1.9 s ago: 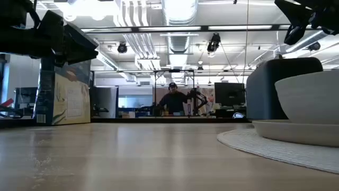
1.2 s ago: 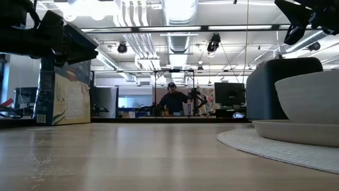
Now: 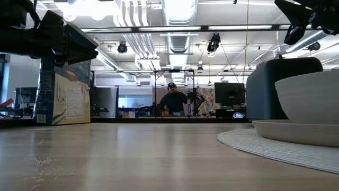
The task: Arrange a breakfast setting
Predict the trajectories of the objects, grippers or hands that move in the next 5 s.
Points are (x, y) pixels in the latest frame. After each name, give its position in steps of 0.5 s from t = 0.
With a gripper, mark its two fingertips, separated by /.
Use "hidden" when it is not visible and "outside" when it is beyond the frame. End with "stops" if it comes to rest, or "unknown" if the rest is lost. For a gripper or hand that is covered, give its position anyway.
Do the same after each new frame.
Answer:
robot's left gripper: (96, 57)/(98, 55) (96, 57)/(98, 55) (96, 57)/(98, 55) (96, 57)/(98, 55) (96, 57)/(98, 55) (96, 57)/(98, 55) (96, 57)/(98, 55) (96, 57)/(98, 55) (97, 57)/(98, 55) (98, 39)/(98, 34) (104, 31)/(105, 25)

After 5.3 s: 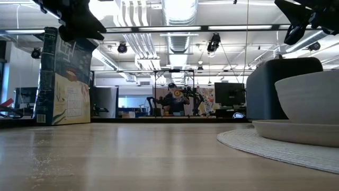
robot's left gripper: (103, 40)/(106, 34) (91, 47)/(93, 40) (65, 46)/(66, 31) (39, 10)/outside outside outside outside outside outside outside (64, 70)/(64, 70)

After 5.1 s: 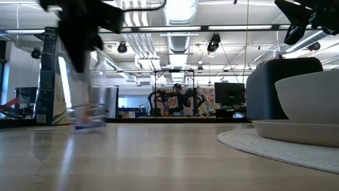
clear glass with cutlery: (86, 88) (121, 94) (151, 99) (156, 100) stops
robot's left gripper: (82, 73)/(82, 73) (126, 80)/(126, 80) (146, 88)/(146, 88) (153, 92)/(153, 92) (153, 90)/(153, 90) (155, 67)/(155, 67) (146, 47)/(146, 46) (75, 39)/(74, 38) (11, 33)/(2, 24) outside outside

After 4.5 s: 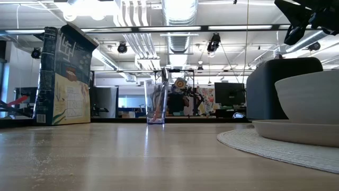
pink faceted tumbler: hidden hidden hidden hidden hidden hidden hidden hidden (96, 76) (117, 87) (131, 97)
robot's left gripper: outside outside outside outside outside outside outside (68, 45)/(68, 45) (101, 64)/(101, 64) (121, 79)/(121, 79) (126, 83)/(126, 83)

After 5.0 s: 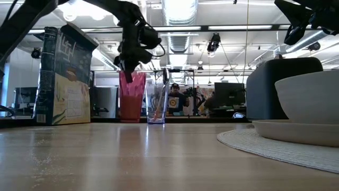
robot's left gripper: (126, 83)/(126, 83) (123, 84)/(123, 84) (119, 87)/(119, 87) (117, 83)/(119, 83) (115, 68)/(118, 67) (114, 59)/(116, 56) (123, 65)/(125, 61) (145, 36)/(145, 27) (144, 39)/(143, 30) (146, 40)/(145, 31) (143, 44)/(142, 37)
robot's right gripper: (273, 3)/(269, 10) (273, 3)/(269, 10) (273, 3)/(269, 10) (273, 3)/(269, 10) (273, 3)/(269, 10) (273, 3)/(269, 10) (273, 3)/(269, 10) (272, 4)/(268, 11) (273, 2)/(269, 9) (267, 8)/(264, 16) (260, 24)/(261, 31)

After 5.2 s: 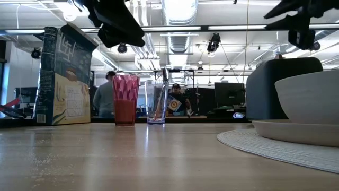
white bowl: (313, 99) (313, 99) (313, 99) (313, 99) (313, 99) (313, 98) (314, 94) (314, 83) (250, 72) (216, 101) (215, 108)
robot's left gripper: (143, 46)/(142, 38) (142, 45)/(142, 37) (143, 44)/(142, 36) (143, 45)/(142, 37) (143, 45)/(142, 37) (141, 47)/(141, 39) (140, 48)/(140, 40) (141, 47)/(141, 39) (139, 50)/(138, 43) (137, 51)/(136, 44) (135, 56)/(135, 49)
robot's right gripper: (261, 31)/(262, 38) (294, 60)/(293, 64) (316, 69)/(307, 72) (318, 86)/(307, 86) (295, 81)/(287, 81) (301, 96)/(291, 96) (303, 99)/(298, 99) (298, 83)/(297, 83) (230, 77)/(230, 77) (219, 98)/(219, 98) (223, 109)/(223, 109)

